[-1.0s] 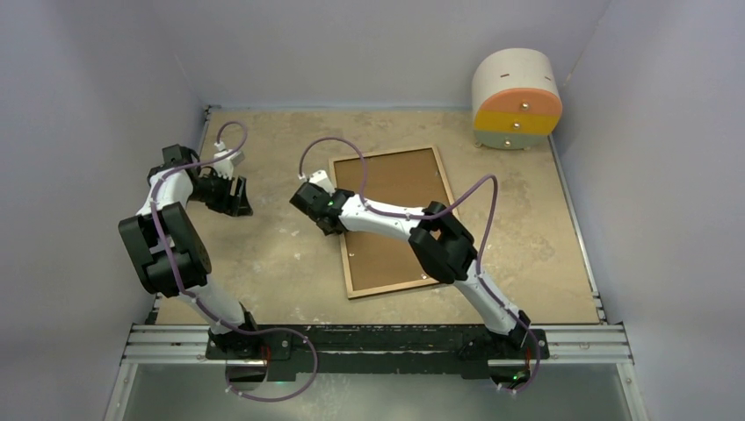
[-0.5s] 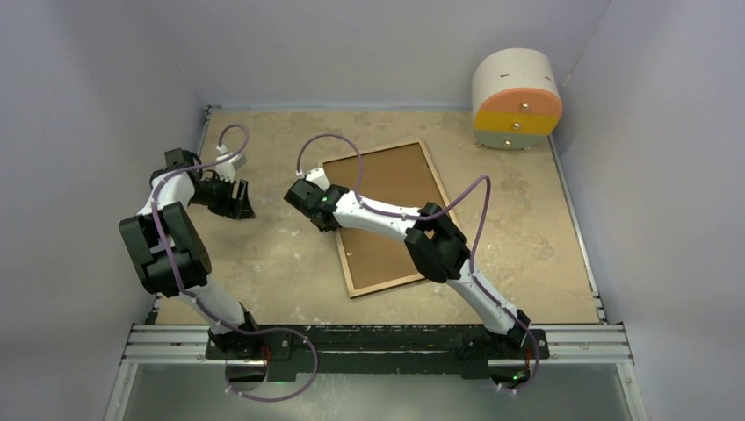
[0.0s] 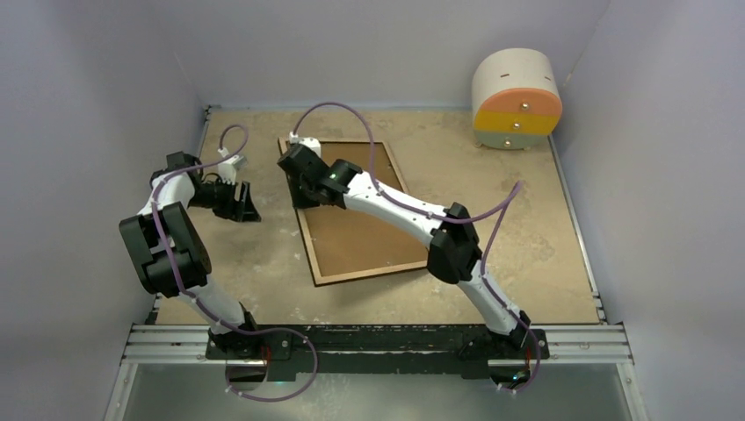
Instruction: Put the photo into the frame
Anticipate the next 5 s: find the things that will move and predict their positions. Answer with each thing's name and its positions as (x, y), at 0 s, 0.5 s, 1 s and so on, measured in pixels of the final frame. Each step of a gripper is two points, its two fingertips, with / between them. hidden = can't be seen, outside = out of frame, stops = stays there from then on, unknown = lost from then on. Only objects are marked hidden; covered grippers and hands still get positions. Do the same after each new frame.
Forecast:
black picture frame with brown backing: (353, 207) (335, 193) (347, 187) (361, 184) (380, 180) (394, 179) (378, 206) (369, 219) (368, 222) stops
robot's left gripper: (246, 213)/(260, 218) (254, 170)/(268, 178) (296, 141)/(311, 153) (329, 133)/(343, 144) (352, 126)/(365, 139) (322, 155)/(335, 167) (296, 203)/(308, 214) (294, 201)/(306, 212) (294, 201)/(305, 212) (284, 203)/(300, 216) (268, 183)/(292, 192)
robot's right gripper: (299, 200)/(299, 200) (286, 156)/(286, 156) (320, 138)/(324, 143) (351, 126)/(367, 140) (364, 138)/(384, 146) (400, 156)/(418, 158) (412, 203)/(420, 206) (402, 223)/(414, 228) (395, 223)/(417, 232) (423, 225)/(453, 232) (471, 192)/(502, 203)

